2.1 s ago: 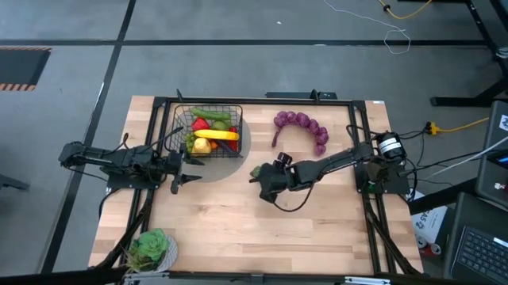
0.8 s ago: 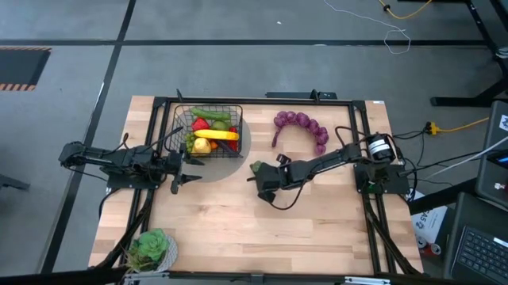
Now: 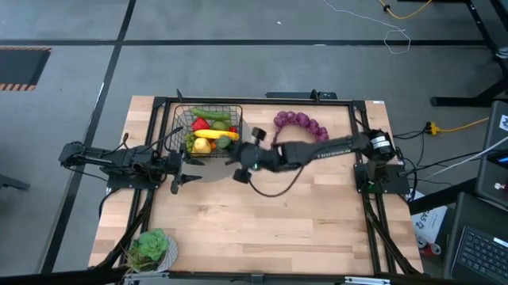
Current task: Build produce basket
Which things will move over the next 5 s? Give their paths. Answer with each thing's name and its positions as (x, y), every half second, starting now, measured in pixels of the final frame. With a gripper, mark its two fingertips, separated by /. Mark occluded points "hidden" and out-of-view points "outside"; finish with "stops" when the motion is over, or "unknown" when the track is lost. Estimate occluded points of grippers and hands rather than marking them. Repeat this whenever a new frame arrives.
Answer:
black grape bunch with green leaf: (232, 149) (221, 127) (220, 140) stops
robot's right gripper: (236, 150)/(236, 149) (218, 131)/(219, 128) (217, 133)/(222, 123) (236, 121)/(242, 110) (279, 109)/(285, 99) (301, 112)/(306, 102) (318, 126)/(323, 116) (320, 109)/(329, 101) (308, 121)/(316, 114) (307, 132)/(314, 125) (305, 139)/(312, 133)

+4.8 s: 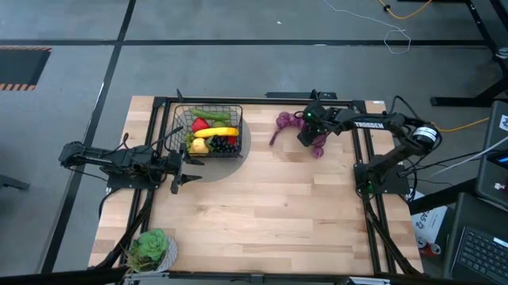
string of purple onions: (302, 130) (306, 139) (299, 135) (289, 119) (278, 103) (249, 90) (214, 98) (209, 115) (211, 119) stops
robot's right gripper: (306, 134)/(314, 128) (311, 147)/(318, 141) (304, 141)/(310, 135) (302, 135)/(306, 131) (290, 110)/(294, 105) (259, 96)/(263, 91) (221, 105)/(225, 100) (221, 115)/(225, 111) (222, 122)/(226, 117) (220, 123)/(224, 117) (219, 127)/(224, 118)

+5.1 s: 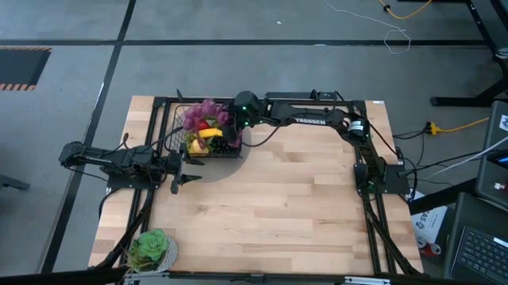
robot's right gripper: (218, 129)/(223, 120) (218, 132)/(221, 121) (220, 131)/(223, 118) (217, 134)/(220, 121) (225, 116)/(231, 104) (250, 117)/(256, 105) (285, 140)/(292, 128) (312, 157)/(321, 147) (315, 165)/(323, 156) (310, 177)/(314, 166) (303, 183)/(304, 171)

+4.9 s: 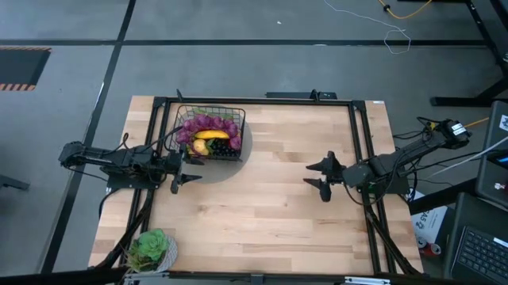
robot's right gripper: (303, 180)/(306, 168) (303, 187)/(303, 174) (303, 187)/(303, 174) (303, 186)/(304, 173) (310, 164)/(311, 153) (321, 162)/(318, 149) (322, 177)/(318, 163) stops

